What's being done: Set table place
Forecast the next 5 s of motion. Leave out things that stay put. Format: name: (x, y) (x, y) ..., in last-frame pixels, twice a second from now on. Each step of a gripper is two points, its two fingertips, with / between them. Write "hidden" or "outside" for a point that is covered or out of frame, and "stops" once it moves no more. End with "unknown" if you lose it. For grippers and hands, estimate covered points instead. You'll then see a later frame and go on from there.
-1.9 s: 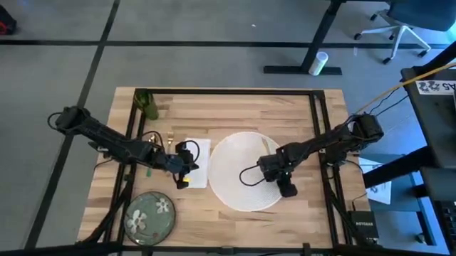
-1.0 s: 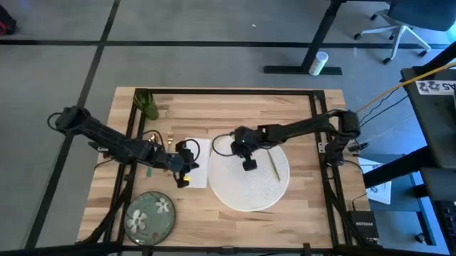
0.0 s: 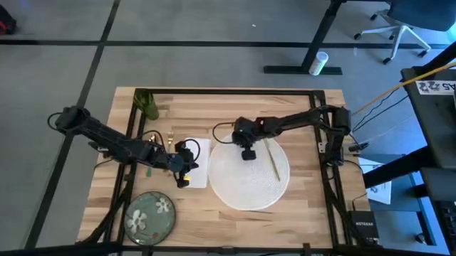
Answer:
left gripper: (190, 178)/(191, 164) (190, 178)/(191, 164) (190, 178)/(191, 164) (190, 178)/(191, 164) (190, 178)/(191, 164) (190, 178)/(191, 164) (191, 174)/(191, 160) (186, 165)/(182, 152) (167, 159)/(162, 148) (159, 156)/(153, 148) (158, 153)/(149, 147)
right gripper: (242, 143)/(240, 139) (243, 139)/(242, 135) (243, 137)/(242, 133) (243, 136)/(242, 133) (243, 136)/(242, 132) (243, 135)/(242, 130) (247, 138)/(246, 129) (249, 146)/(247, 133) (239, 148)/(236, 134) (241, 150)/(236, 136) (245, 152)/(240, 139)

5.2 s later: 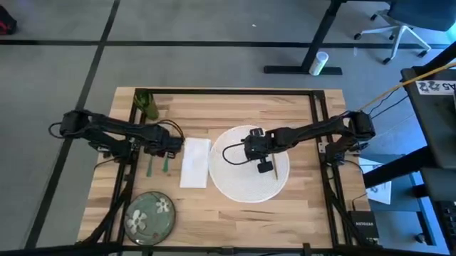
gold spoon with green handle: (151, 156) (151, 156) (151, 156) (151, 156) hidden hidden hidden (227, 144) (232, 148) (236, 152) (239, 159)
left gripper: (158, 151)/(147, 147) (159, 149)/(146, 147) (158, 149)/(147, 147) (155, 148)/(148, 147) (157, 146)/(153, 145) (163, 142)/(160, 141) (185, 140)/(181, 139) (216, 140)/(213, 138) (234, 143)/(231, 141) (237, 148)/(235, 146) (235, 147)/(230, 141)
right gripper: (248, 154)/(242, 140) (249, 154)/(242, 141) (249, 154)/(242, 141) (249, 154)/(242, 142) (249, 154)/(242, 142) (249, 154)/(242, 142) (255, 152)/(250, 136) (266, 147)/(263, 127) (270, 146)/(268, 124) stops

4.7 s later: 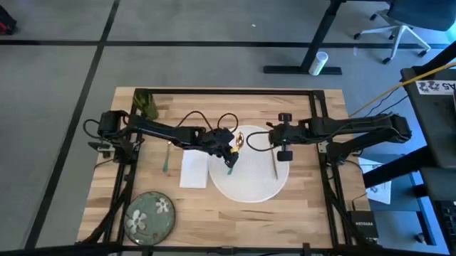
gold spoon with green handle: (236, 152) (241, 164) (242, 164) (242, 164) (242, 164) (242, 164) (243, 164) (247, 165) (252, 165) stops
left gripper: (237, 150)/(235, 147) (233, 146)/(227, 137) (227, 152)/(224, 140) (223, 158)/(221, 144) (223, 158)/(221, 145) (223, 159)/(221, 146) (222, 162)/(221, 148) (222, 165)/(221, 151) (222, 167)/(221, 153) (221, 171)/(220, 156) (221, 172)/(220, 158)
right gripper: (269, 146)/(266, 124) (268, 146)/(266, 123) (258, 152)/(254, 134) (250, 159)/(242, 144) (247, 162)/(239, 149) (246, 162)/(239, 152) (248, 161)/(243, 154) (254, 161)/(249, 155) (261, 161)/(256, 156) stops

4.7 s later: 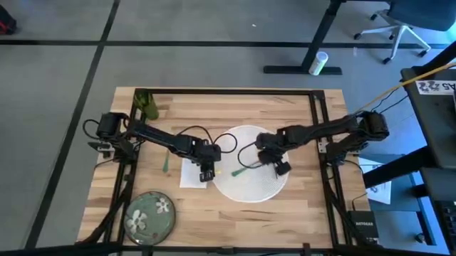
left gripper: (221, 172)/(220, 158) (221, 172)/(220, 158) (221, 173)/(220, 158) (221, 173)/(220, 159) (221, 173)/(220, 158) (219, 170)/(218, 156) (215, 168)/(214, 153) (212, 168)/(212, 153) stops
right gripper: (264, 161)/(258, 155) (263, 160)/(258, 153) (263, 159)/(258, 151) (262, 157)/(258, 149) (258, 152)/(254, 141) (259, 145)/(254, 129) (265, 143)/(264, 123) (265, 153)/(264, 133) (262, 150)/(261, 136) (259, 147)/(258, 139) (256, 145)/(256, 142)

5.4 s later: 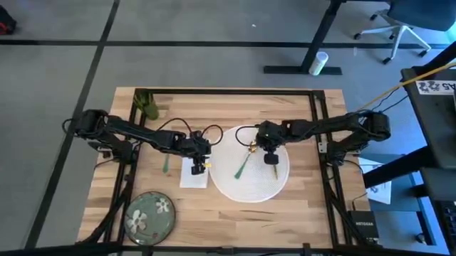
gold spoon with green handle: (247, 159) (245, 159) (243, 158) (243, 158) (241, 159) stops
left gripper: (211, 165)/(209, 150) (211, 165)/(209, 150) (211, 164)/(209, 149) (212, 163)/(210, 148) (212, 162)/(210, 147) (212, 160)/(209, 145) (209, 155)/(203, 142) (205, 156)/(199, 144) stops
right gripper: (256, 146)/(255, 142) (254, 146)/(253, 142) (252, 139)/(251, 136) (252, 142)/(251, 138) (247, 140)/(246, 136) (254, 140)/(254, 133) (242, 144)/(245, 133) (238, 149)/(238, 137) (240, 152)/(236, 140) (238, 154)/(234, 140) (233, 155)/(229, 139)

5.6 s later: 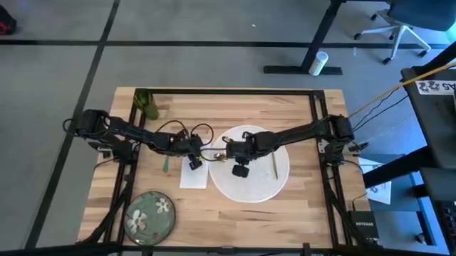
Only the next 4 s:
gold spoon with green handle: (234, 159) (234, 158) (234, 158) (234, 158) (233, 158) (238, 156) (252, 147) (270, 149) (279, 159)
right gripper: (227, 156)/(224, 138) (225, 157)/(222, 141) (223, 158)/(221, 144) (222, 157)/(220, 148) (220, 157)/(220, 152) (221, 155)/(221, 152) (234, 147)/(234, 143) (253, 143)/(255, 140) (269, 148)/(272, 146)

